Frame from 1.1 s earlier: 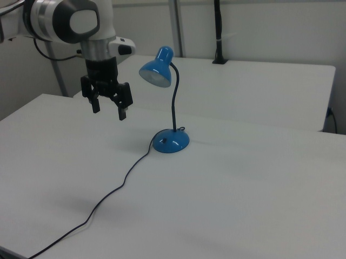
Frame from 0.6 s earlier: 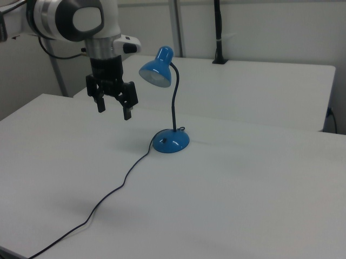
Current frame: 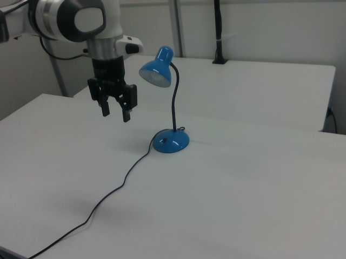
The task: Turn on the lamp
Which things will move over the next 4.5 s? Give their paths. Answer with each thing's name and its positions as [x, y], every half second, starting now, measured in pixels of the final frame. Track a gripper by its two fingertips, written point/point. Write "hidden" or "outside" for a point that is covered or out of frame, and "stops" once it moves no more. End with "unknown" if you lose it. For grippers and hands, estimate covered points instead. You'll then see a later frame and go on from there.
gripper: [128, 120]/[108, 115] [127, 117]/[127, 116] [152, 124]/[152, 124] [158, 129]/[158, 129] [164, 133]/[163, 133] [164, 135]/[164, 135] [166, 138]/[166, 138] [164, 137]/[164, 137] [163, 136]/[163, 136] [146, 139]/[145, 139]

